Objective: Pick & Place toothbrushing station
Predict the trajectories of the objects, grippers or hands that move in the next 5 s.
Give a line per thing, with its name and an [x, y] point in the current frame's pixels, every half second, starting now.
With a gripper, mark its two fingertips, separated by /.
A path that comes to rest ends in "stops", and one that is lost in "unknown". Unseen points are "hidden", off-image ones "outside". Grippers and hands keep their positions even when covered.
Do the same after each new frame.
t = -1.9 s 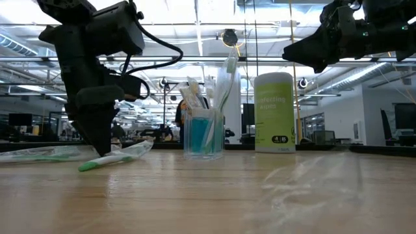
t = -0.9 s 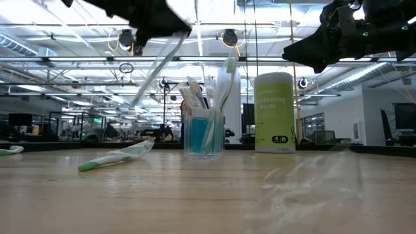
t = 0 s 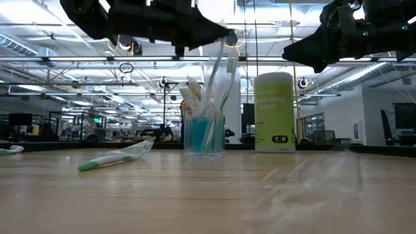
wrapped green and white toothbrush: [213, 76] [211, 98] [212, 104] stops
green and white toothbrush: [5, 152] [5, 152] [5, 152] [5, 152] [5, 152] [5, 152] [5, 152] [5, 154] [25, 153] [38, 152] [41, 152]
robot's left gripper: [225, 33]/[226, 31] [227, 57]/[229, 55] [223, 54]/[228, 47] [140, 72]/[143, 67] outside/[21, 105] outside outside outside [66, 151]/[66, 152] [62, 132]/[62, 132] [66, 151]/[67, 151]

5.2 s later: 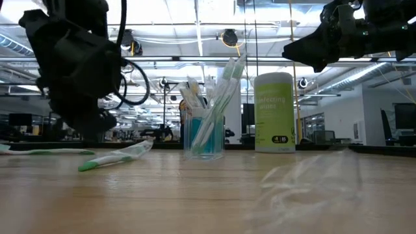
green and white toothbrush: [43, 151] [44, 152] [56, 153] [54, 153] [52, 153] [52, 153] [52, 153] [60, 153] [146, 79] [180, 56] [185, 78]
wrapped green and white toothbrush: [117, 156] [117, 156] [117, 156] [117, 156] [117, 156] [117, 156] [117, 156] [117, 156] [133, 160] stops
robot's left gripper: [82, 131]/[82, 131] [32, 150]/[33, 151] [87, 146]/[87, 146] [96, 101]/[97, 101] [33, 129]/[44, 135] [19, 139]/[22, 147] [15, 149]/[12, 157] [13, 154]/[14, 153] [114, 99]/[114, 97] [171, 69]/[171, 69] [192, 84]/[192, 84]

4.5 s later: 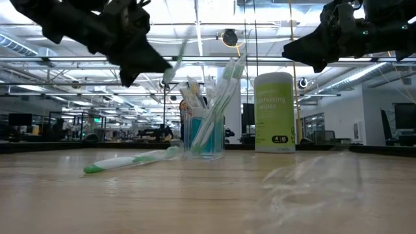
green and white toothbrush: [180, 56] [185, 78] [189, 100] [191, 111] [180, 123] [176, 124] [176, 123] [176, 123] [167, 120] [187, 57] [203, 72]
robot's left gripper: [171, 69]/[171, 69] [192, 84]/[192, 84] [201, 101]/[201, 101] [202, 100]/[203, 99] [198, 109]/[202, 102] [198, 92]/[201, 83] [167, 105]/[166, 107] [182, 117]/[181, 121] [182, 117]/[182, 117] [194, 25]/[194, 24] [213, 54]/[214, 53]

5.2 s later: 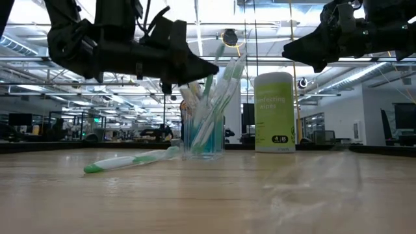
green and white toothbrush: [208, 88] [211, 107] stops
wrapped green and white toothbrush: [133, 160] [133, 160] [133, 160] [133, 160] [138, 160] [123, 160] [86, 160] [57, 161] [57, 161] [57, 161] [63, 157]
robot's left gripper: [216, 68]/[216, 67] [216, 85]/[219, 81] [209, 64]/[216, 52] [161, 106]/[171, 97] [152, 153]/[162, 154] [137, 167]/[146, 170] [103, 159]/[106, 160] [112, 136]/[123, 134] [93, 144]/[106, 145] [91, 166]/[102, 170] [101, 166]/[102, 166]

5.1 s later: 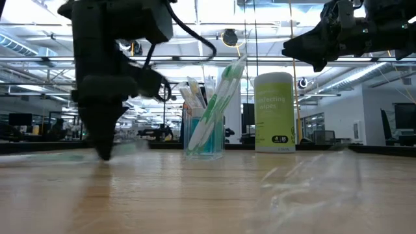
wrapped green and white toothbrush: [65, 157] [96, 75] [126, 15] [149, 38] [162, 40] [176, 43] [192, 58] [204, 90] [197, 108] [197, 110] [196, 113]
robot's left gripper: [109, 156]/[109, 157] [146, 25]/[147, 24] outside [160, 29]/[160, 28] outside outside [199, 25]/[199, 24] [211, 65]/[211, 65] [207, 85]/[208, 83] [202, 73]/[204, 56] [184, 41]/[179, 19]

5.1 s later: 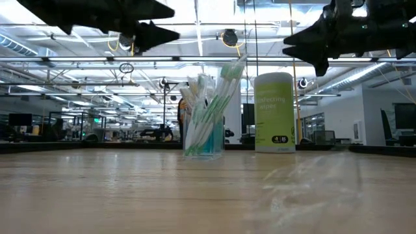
robot's left gripper: [180, 34]/[174, 14] [131, 32]/[133, 18] [101, 54]/[107, 45] [96, 66]/[100, 53] [101, 72]/[104, 59] [108, 75]/[108, 62] stops
robot's right gripper: [284, 43]/[283, 50] [310, 11]/[306, 20] outside/[337, 0] [339, 15]/[331, 23] [335, 28]/[327, 34] [333, 42]/[326, 48] [333, 53]/[325, 58] stops

